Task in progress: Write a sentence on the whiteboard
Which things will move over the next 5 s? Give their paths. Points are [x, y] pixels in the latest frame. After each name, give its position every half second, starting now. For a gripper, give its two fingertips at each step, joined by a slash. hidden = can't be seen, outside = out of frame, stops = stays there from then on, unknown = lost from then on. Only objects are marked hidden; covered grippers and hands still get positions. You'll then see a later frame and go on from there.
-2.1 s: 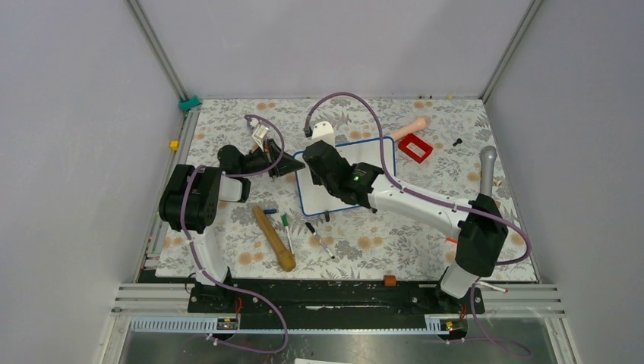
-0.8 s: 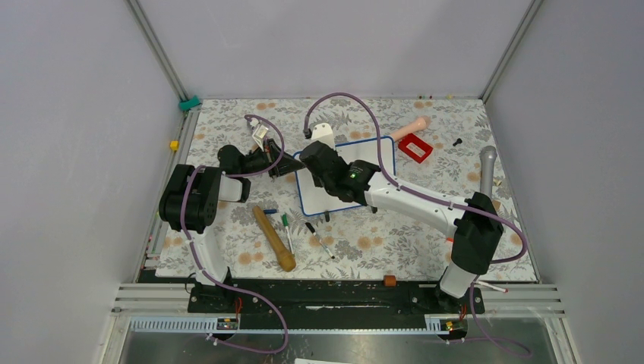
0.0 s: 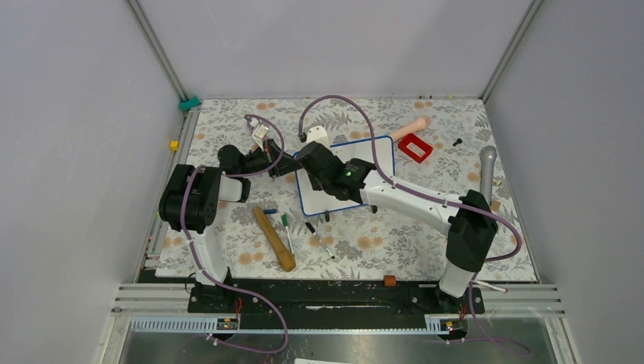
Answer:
robot's right gripper: [317, 175]/[319, 174] [315, 174]/[317, 173] [317, 176]/[320, 175] [324, 170]/[326, 169] stops

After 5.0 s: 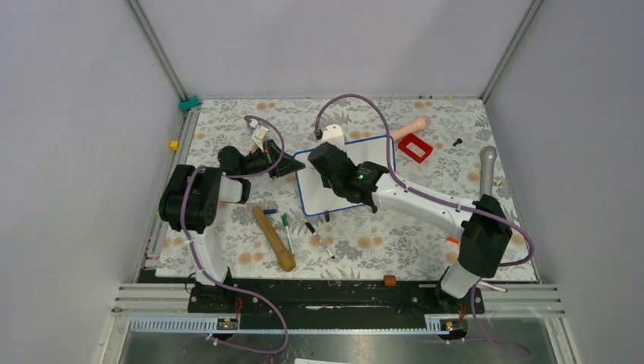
robot's right gripper: [329, 170]/[332, 169] [331, 168]/[334, 167] [329, 166]/[332, 166] [329, 167]/[331, 167] [332, 167]/[335, 166] [337, 166]/[339, 166] [338, 164]/[341, 164] stops

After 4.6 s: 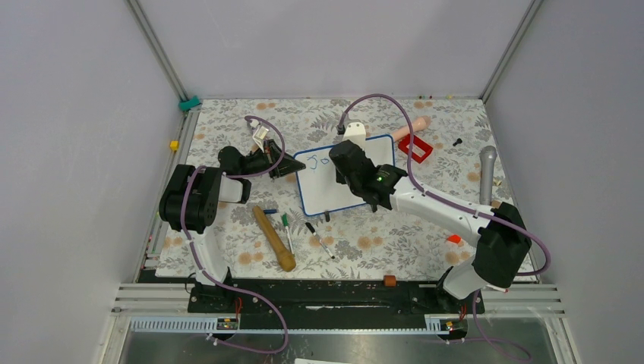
robot's right gripper: [342, 165]/[344, 165] [342, 163]/[345, 163] [341, 161]/[344, 161] [342, 162]/[344, 162] [343, 166]/[345, 166] [342, 170]/[345, 169] [339, 171]/[342, 170] [343, 172]/[346, 172] [349, 166]/[351, 165] [354, 164]/[356, 164] [357, 161]/[360, 161]

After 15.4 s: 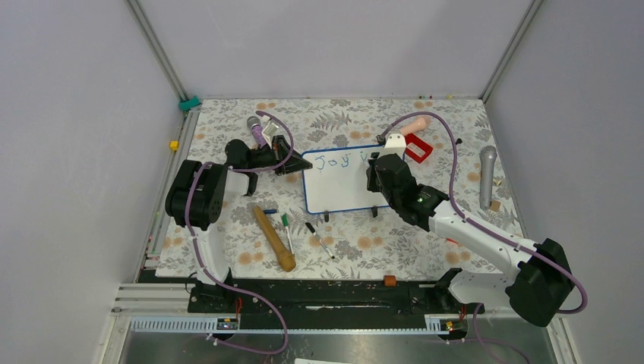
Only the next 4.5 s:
robot's right gripper: [369, 170]/[371, 170] [369, 170]/[372, 169] [370, 165]/[373, 165] [373, 163]/[375, 163] [373, 163]/[376, 163] [377, 168]/[380, 168] [378, 170]/[380, 170] [370, 166]/[373, 166] [328, 174]/[330, 173] [323, 183]/[326, 183]

